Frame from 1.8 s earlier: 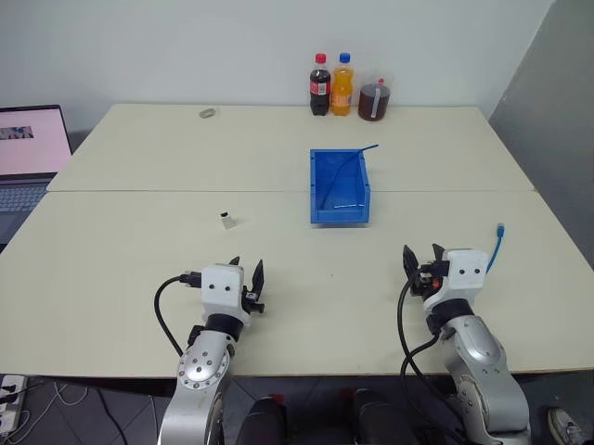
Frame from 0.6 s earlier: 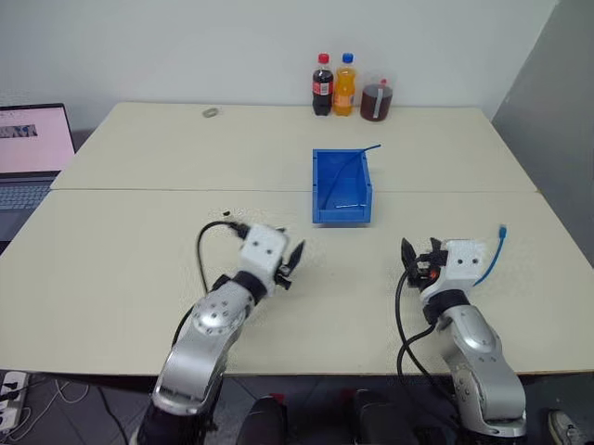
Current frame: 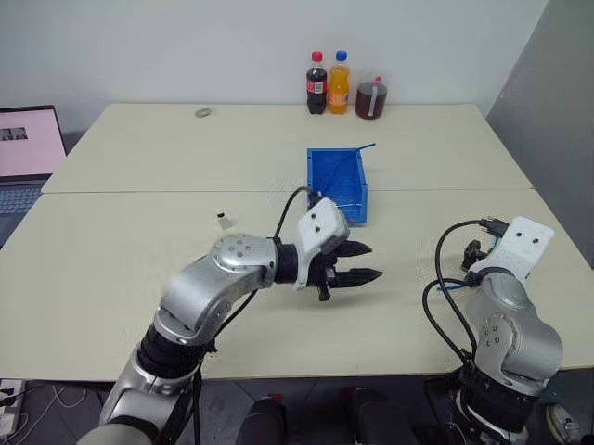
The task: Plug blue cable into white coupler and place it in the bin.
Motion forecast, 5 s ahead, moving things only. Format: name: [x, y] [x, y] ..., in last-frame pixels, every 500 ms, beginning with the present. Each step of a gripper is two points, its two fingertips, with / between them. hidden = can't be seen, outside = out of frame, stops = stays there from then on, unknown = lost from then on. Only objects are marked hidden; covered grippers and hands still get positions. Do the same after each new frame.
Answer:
blue network cable: [482, 270] [482, 270] [482, 270] [482, 270] [482, 270] [482, 270] [471, 258] [436, 265] [402, 273] [376, 275] [377, 273]
left gripper: [372, 249]/[382, 273] [363, 235]/[370, 261] [348, 220]/[358, 245] [348, 219]/[358, 244] [347, 225]/[356, 249] [345, 223]/[355, 248] [329, 224]/[339, 247] [318, 236]/[326, 259] [307, 248]/[313, 271] [299, 257]/[303, 281] [297, 261]/[302, 284]
right gripper: [474, 242]/[501, 250] [476, 249]/[504, 259] [471, 253]/[498, 262] [471, 258]/[497, 267] [469, 259]/[494, 268] [481, 264]/[485, 267] [471, 261]/[476, 261] [438, 265]/[441, 267] [405, 270]/[406, 273] [381, 271]/[382, 276] [381, 266]/[385, 279]

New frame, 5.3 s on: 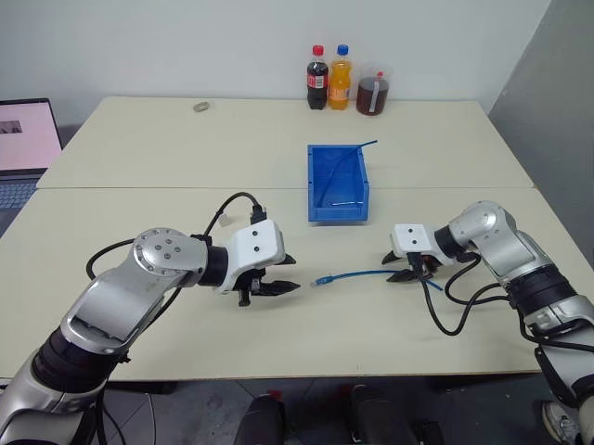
blue network cable: [378, 273] [380, 273] [382, 273] [384, 273] [390, 276] [397, 244] [409, 196] [423, 181] [436, 186] [442, 194] [443, 193]
left gripper: [296, 262]/[301, 286] [300, 264]/[305, 287] [308, 269]/[315, 291] [317, 274]/[325, 295] [324, 282]/[327, 290] [333, 263]/[336, 270] [340, 240]/[344, 247] [347, 237]/[351, 244] [354, 245]/[358, 251] [356, 251]/[360, 258] [356, 251]/[360, 258]
right gripper: [381, 263]/[386, 281] [373, 262]/[377, 288] [362, 264]/[364, 295] [351, 265]/[350, 302] [350, 263]/[348, 300] [352, 285]/[345, 320] [362, 276]/[351, 299] [368, 247]/[360, 262] [368, 231]/[365, 244] [359, 235]/[357, 247] [352, 240]/[351, 249]

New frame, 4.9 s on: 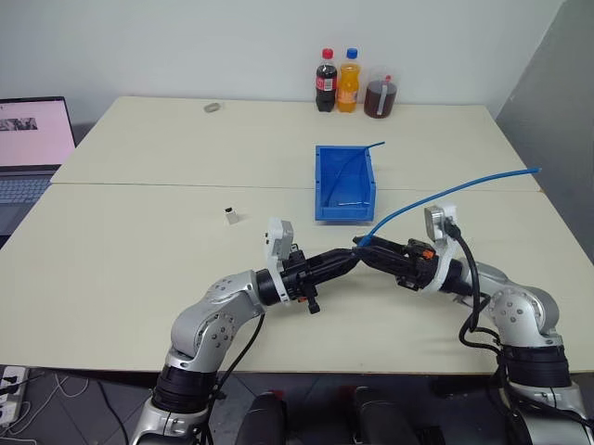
blue network cable: [443, 194] [445, 192] [447, 192] [449, 190] [440, 173] [364, 183] [345, 180] [345, 180] [349, 178] [356, 175] [383, 196]
small white coupler: [229, 219] [229, 219] [229, 219] [229, 219] [229, 219] [229, 219] [229, 219] hidden hidden [241, 212] [305, 252]
left gripper: [355, 251]/[359, 258] [357, 252]/[361, 259] [355, 248]/[362, 257] [337, 241]/[355, 261] [271, 224]/[298, 234] [228, 216]/[259, 217] [215, 216]/[240, 214] [221, 216]/[249, 214] [229, 216]/[240, 215] [236, 211]/[248, 211] [299, 249]/[310, 257]
right gripper: [353, 239]/[352, 249] [351, 242]/[350, 248] [353, 238]/[352, 244] [356, 232]/[355, 237] [346, 226]/[343, 234] [302, 228]/[299, 236] [303, 212]/[299, 220] [305, 210]/[302, 219] [306, 211]/[303, 219] [314, 208]/[310, 216] [327, 229]/[324, 237]

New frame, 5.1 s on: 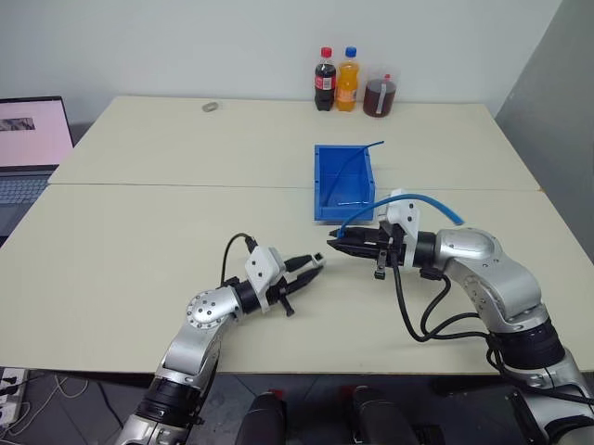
blue network cable: [388, 200] [391, 220] [385, 246] [384, 260] [383, 272] [381, 278] [377, 282] [374, 274] [393, 180] [401, 108] [376, 128]
small white coupler: [317, 261] [329, 284] [331, 298] [332, 304] [331, 307] [329, 309] [328, 313] [329, 314] [336, 242] [342, 186] [344, 198]
left gripper: [312, 257]/[323, 266] [325, 278]/[333, 290] [329, 289]/[336, 303] [331, 295]/[336, 310] [330, 298]/[336, 313] [328, 301]/[335, 316] [326, 302]/[333, 318] [330, 296]/[336, 325] [311, 266]/[327, 288] [294, 232]/[320, 249] [292, 191]/[322, 210]
right gripper: [329, 233]/[327, 241] [327, 254]/[327, 263] [324, 275]/[327, 284] [325, 286]/[326, 295] [326, 292]/[326, 301] [324, 295]/[324, 304] [323, 298]/[322, 306] [325, 296]/[322, 305] [335, 220]/[332, 228] [342, 163]/[340, 169] [340, 177]/[338, 183]

